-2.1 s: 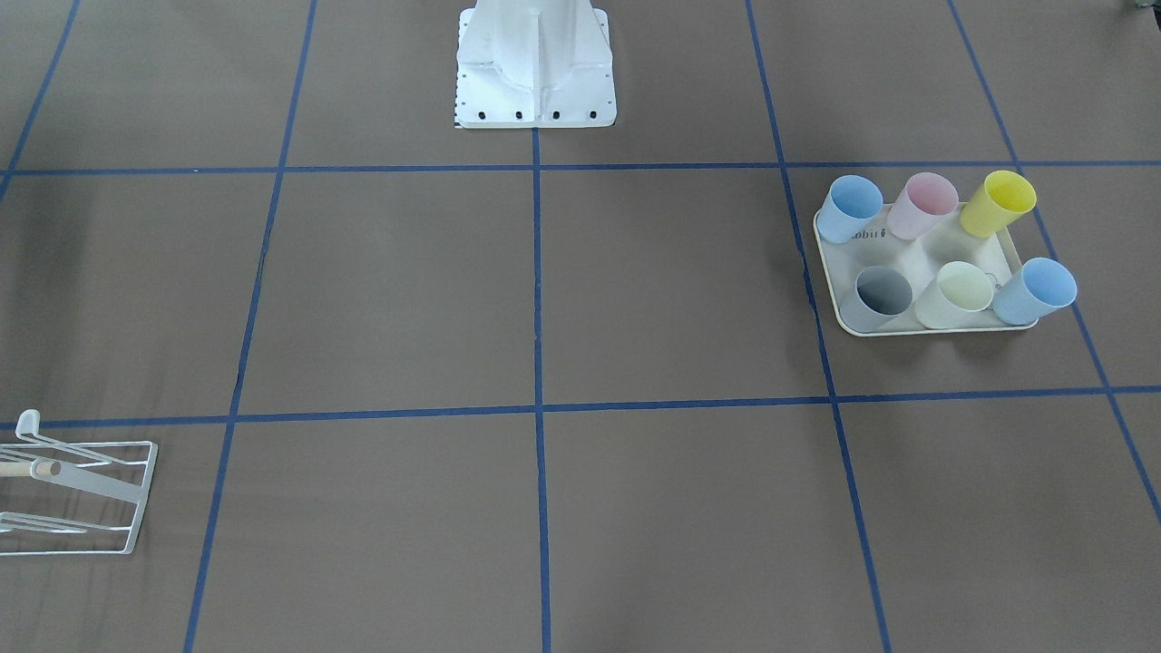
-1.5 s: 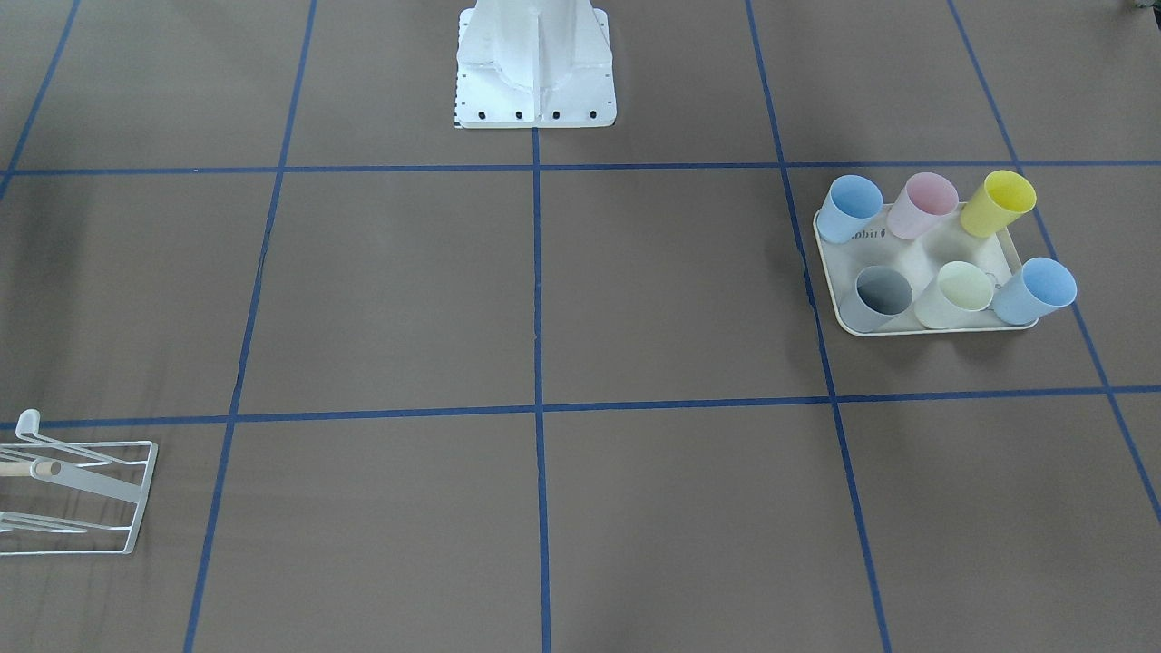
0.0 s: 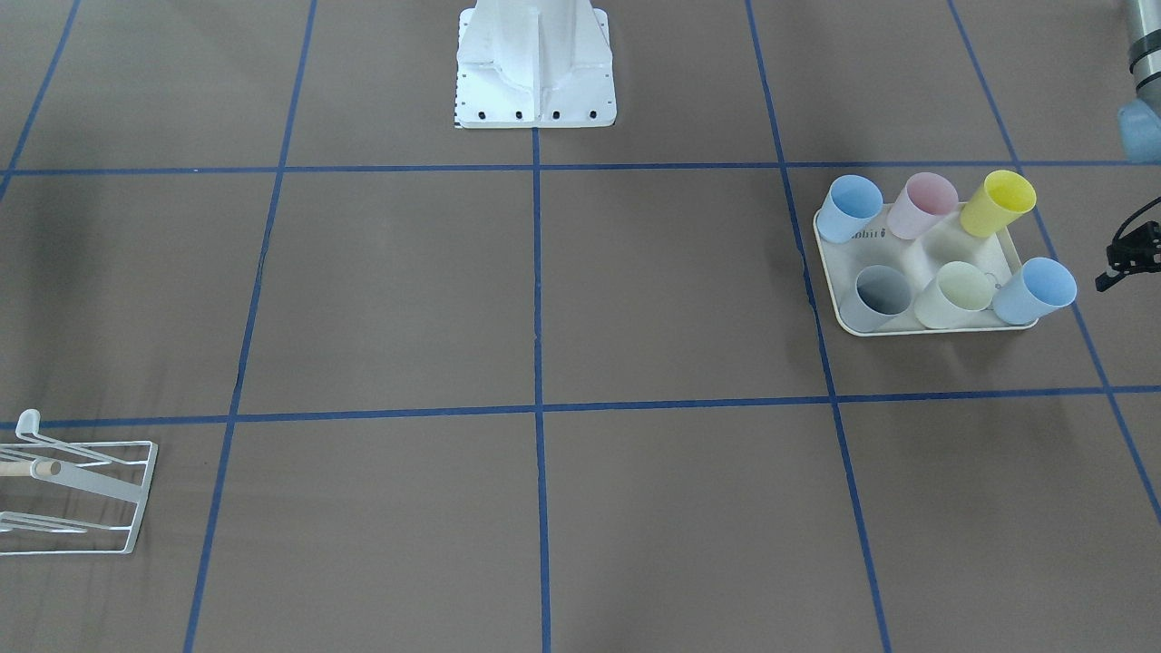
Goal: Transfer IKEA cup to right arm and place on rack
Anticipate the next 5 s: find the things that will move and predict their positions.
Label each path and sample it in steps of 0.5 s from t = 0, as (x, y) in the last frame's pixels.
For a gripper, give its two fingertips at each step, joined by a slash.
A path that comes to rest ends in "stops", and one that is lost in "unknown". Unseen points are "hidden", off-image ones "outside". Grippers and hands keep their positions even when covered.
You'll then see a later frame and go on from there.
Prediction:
light blue cup: (1036, 290) (1034, 290) (1032, 289) (1031, 288) (1036, 282) (1042, 275) (1031, 268) (877, 267) (724, 265) (692, 261) (680, 257)
robot's left gripper: outside/(1099, 287) (1113, 310)/(1054, 288) (1087, 303)/(1034, 283) (1057, 299)/(1042, 293) (1084, 283)/(1083, 282) outside (1048, 277)/(1047, 276) (816, 276)/(814, 275) (733, 278)/(731, 277) (703, 276)/(701, 276) (682, 276)/(681, 275)
robot's right gripper: outside outside outside outside outside (31, 324)/outside (212, 327)/(148, 342) (470, 292)/(407, 315) (578, 264)/(517, 276) (590, 278)/(565, 266) (595, 266)/(585, 251)

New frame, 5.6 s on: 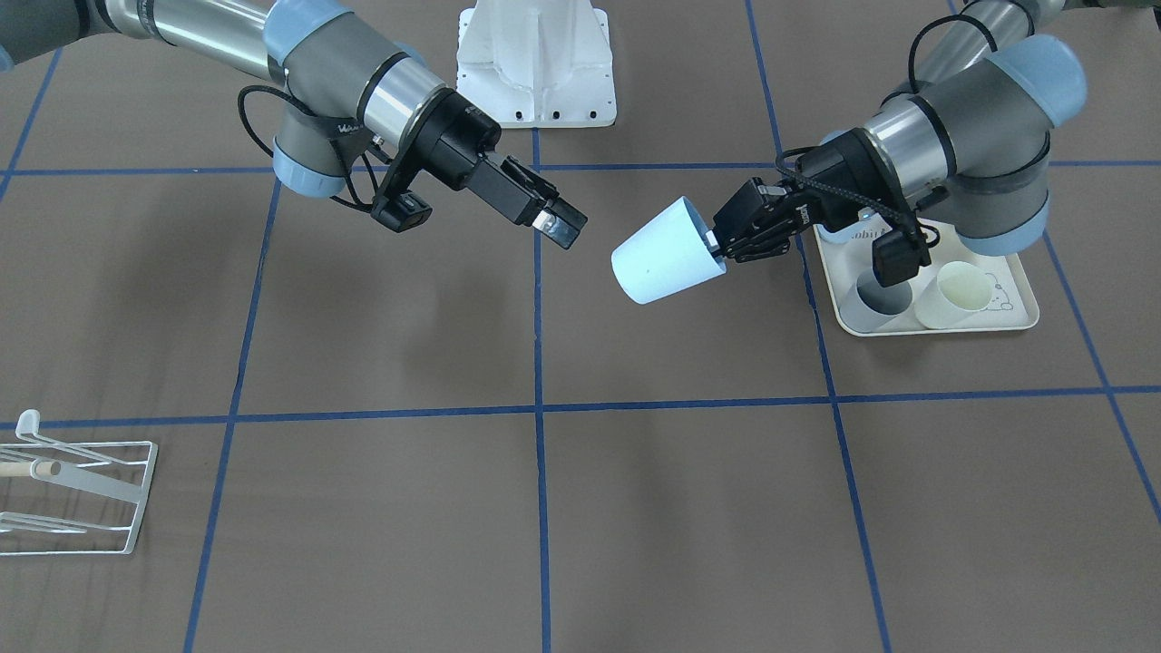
light blue cup: (666, 252) (633, 228) (618, 217) (604, 209) (589, 207) (573, 219) (556, 230) (470, 262) (370, 298) (248, 324) (123, 348)
robot's left gripper: (683, 265)/(682, 264) (651, 243)/(650, 242) (627, 227)/(626, 226) (615, 220)/(614, 219) (613, 219)/(612, 218) (617, 225)/(608, 214) (643, 239)/(620, 211) (653, 247)/(631, 222) (657, 254)/(634, 230) stops
robot's right gripper: (576, 240)/(583, 229) (573, 244)/(581, 231) (570, 246)/(580, 233) (571, 246)/(581, 233) (580, 246)/(587, 236) (584, 242)/(590, 233) (550, 265)/(558, 257) (439, 308)/(436, 311) (354, 318)/(337, 332) (237, 369)/(199, 381) (71, 376)/(15, 379)

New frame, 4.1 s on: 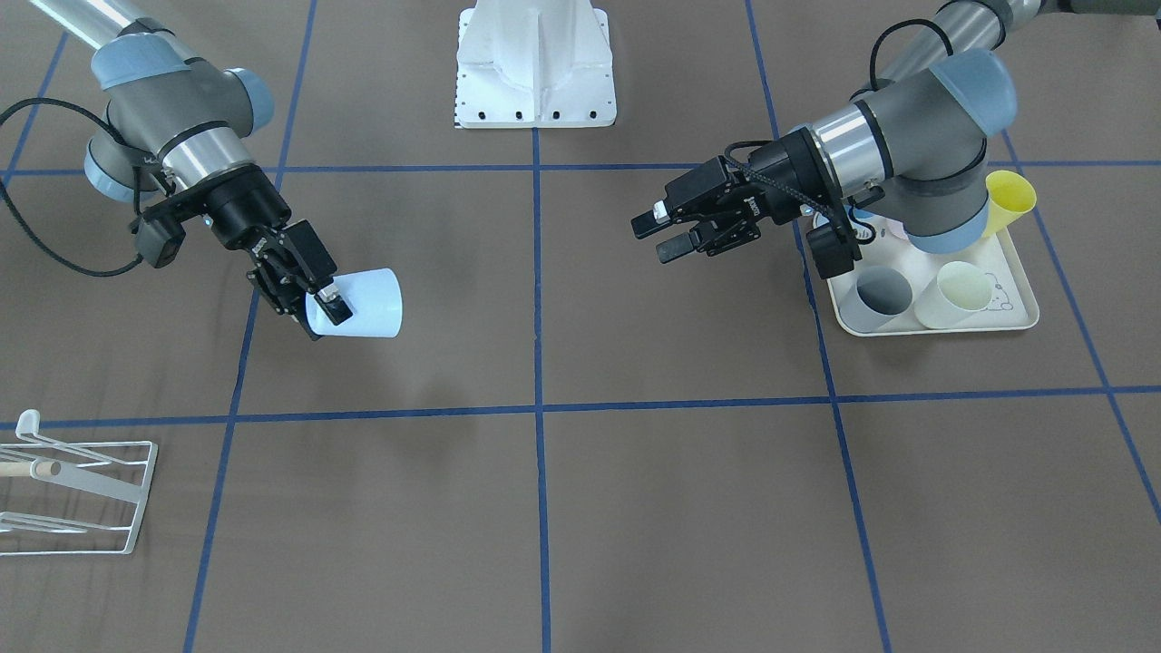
light blue cup: (356, 303) (231, 327) (106, 352) (36, 369) (26, 377) (17, 386) (19, 402) (23, 412) (26, 421) (33, 425) (49, 429)
robot's left gripper: (657, 255)/(634, 231) (658, 257)/(635, 233) (660, 259)/(638, 235) (661, 259)/(639, 235) (661, 258)/(638, 234) (660, 258)/(638, 234) (661, 257)/(638, 234) (661, 258)/(638, 234) (660, 258)/(638, 234) (661, 258)/(638, 234) (707, 280)/(686, 254)
robot's right gripper: (342, 324)/(322, 338) (218, 375)/(175, 385) (50, 373)/outside outside outside outside outside outside outside (22, 432)/outside (77, 417)/outside

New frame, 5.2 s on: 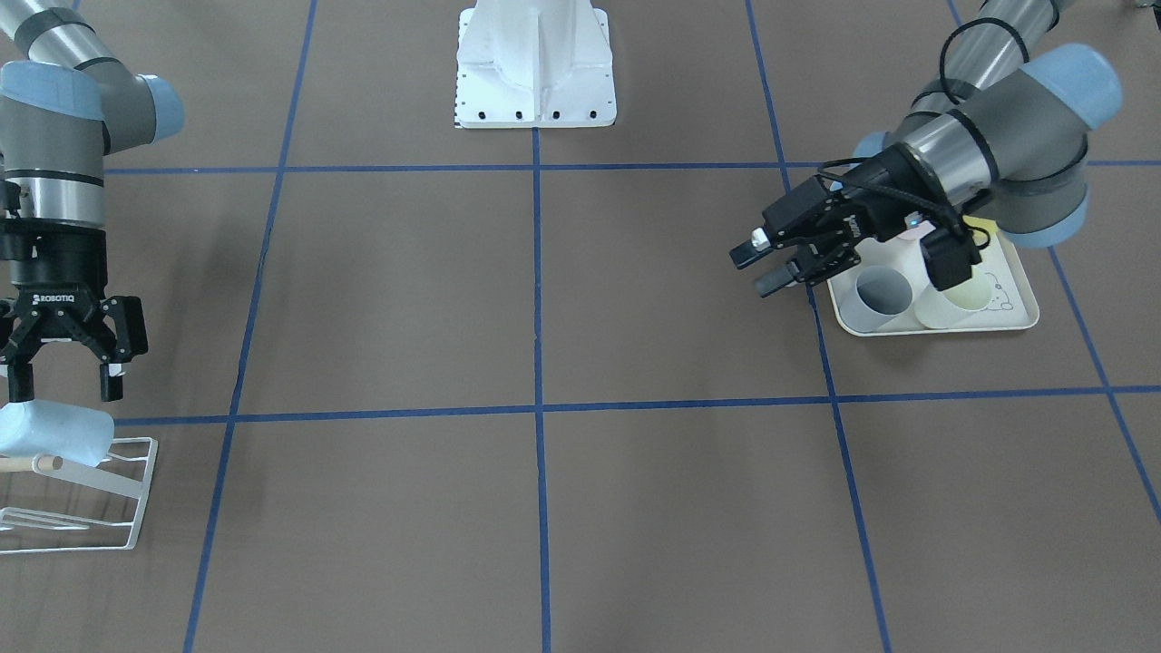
yellow cup: (998, 203) (998, 203) (998, 203) (998, 203) (998, 203) (998, 203) (998, 203) (998, 203) (992, 201) (1010, 202) (1034, 212)
robot's left gripper: (762, 291)/(741, 264) (895, 309)/(867, 278) (1015, 315)/(975, 288) (1062, 276)/(1020, 258) (1070, 203)/(1029, 189) (1068, 184)/(1028, 175) (1060, 195)/(1021, 188) (1042, 199)/(1008, 192) (1021, 199)/(1014, 198) (1025, 184)/(1023, 184) (1076, 210)/(1075, 210)
robot's right gripper: (108, 401)/(25, 402) (186, 348)/(109, 359) (283, 307)/(213, 324) (342, 309)/(269, 322) (372, 309)/(301, 319) (380, 313)/(314, 320) (386, 310)/(319, 318) (388, 310)/(321, 318) (390, 309)/(324, 317) (403, 306)/(336, 316) (446, 290)/(384, 308)

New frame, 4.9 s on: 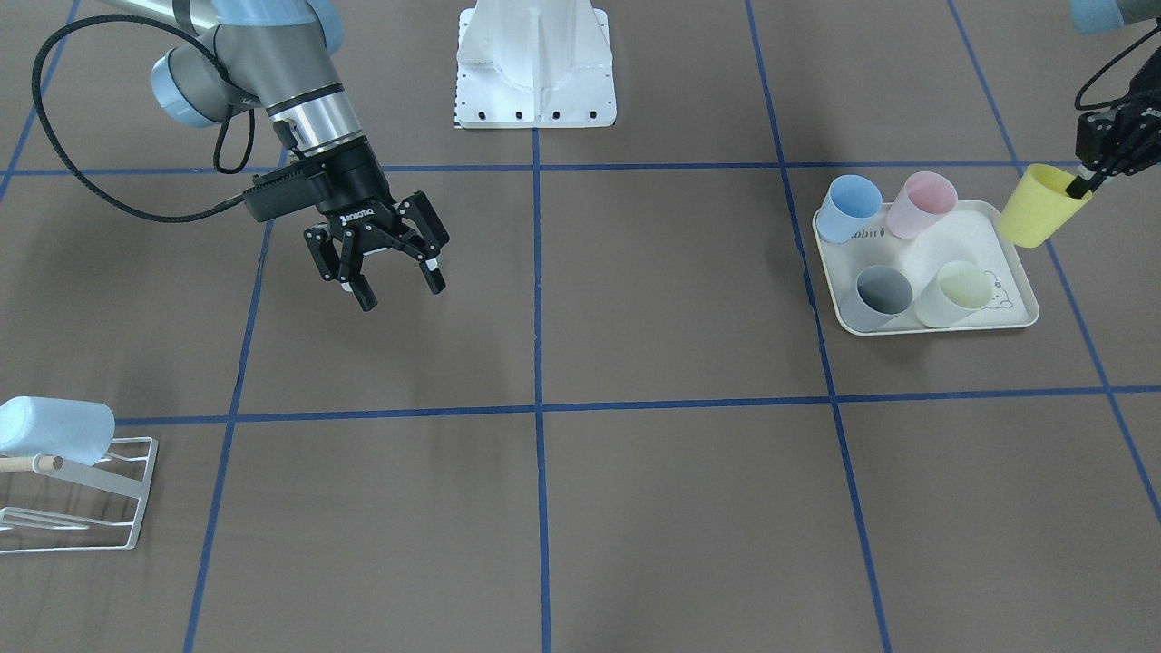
yellow cup: (1041, 205) (996, 246) (915, 270) (775, 250) (711, 200) (647, 151) (615, 128) (599, 118) (586, 112) (579, 109) (571, 114)
robot's left gripper: (1074, 197)/(1072, 197) (1061, 265)/(1060, 265) (947, 266)/(946, 265) (797, 253)/(797, 252) (705, 200)/(705, 199) (641, 146)/(641, 145) (618, 137)/(618, 135) (618, 138)/(618, 137) (614, 135)/(614, 133) (606, 132)/(606, 130) (592, 137)/(592, 135)
robot's right gripper: (435, 294)/(372, 309) (511, 256)/(460, 280) (580, 197)/(541, 223) (587, 166)/(556, 197) (535, 201)/(513, 224) (506, 206)/(488, 226) (511, 174)/(505, 197) (515, 164)/(509, 187) (517, 162)/(511, 185) (529, 153)/(520, 176) (536, 146)/(527, 169)

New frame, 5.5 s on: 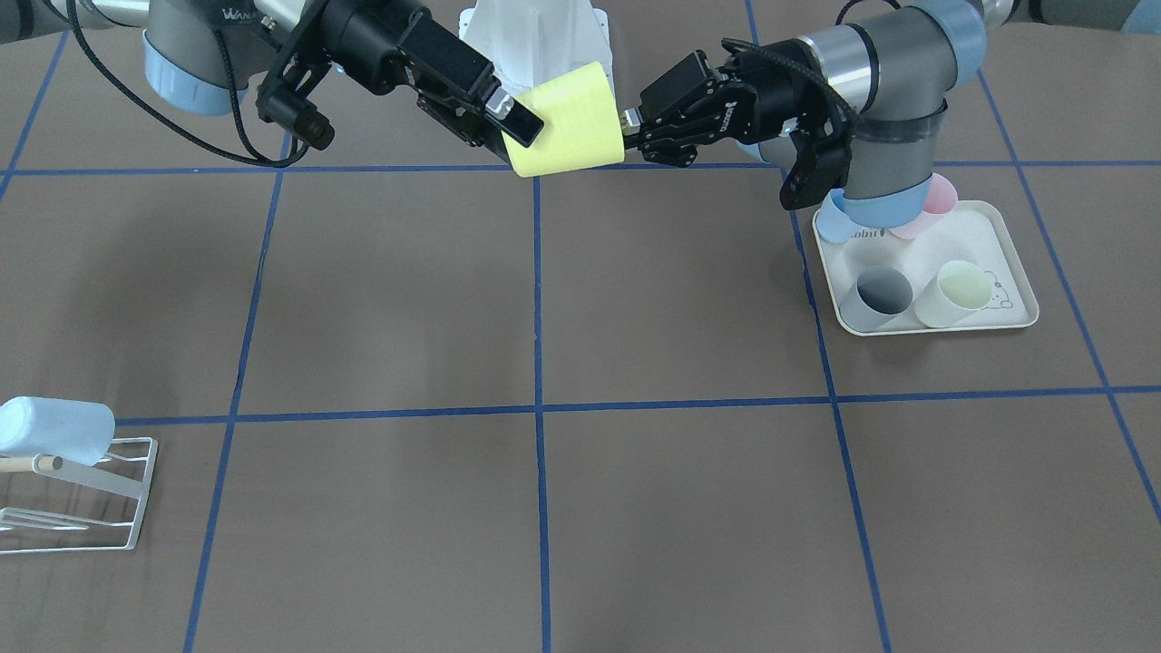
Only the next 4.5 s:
yellow cup: (564, 122) (564, 122) (567, 120) (570, 118) (570, 119) (519, 163) (468, 206) (323, 272) (157, 344) (40, 394)
robot's left gripper: (591, 143)/(591, 142) (591, 144)/(591, 142) (591, 143)/(591, 141) (590, 142)/(590, 140) (593, 152)/(594, 124) (604, 162)/(605, 116) (619, 174)/(622, 127) (624, 186)/(626, 142) (626, 200)/(627, 159) (625, 208)/(625, 170)
robot's right gripper: (538, 135)/(529, 160) (541, 134)/(531, 159) (545, 133)/(534, 157) (551, 137)/(542, 156) (553, 137)/(544, 154) (543, 148)/(535, 165) (463, 211)/(455, 228) (259, 326)/(230, 340) (50, 386)/outside outside

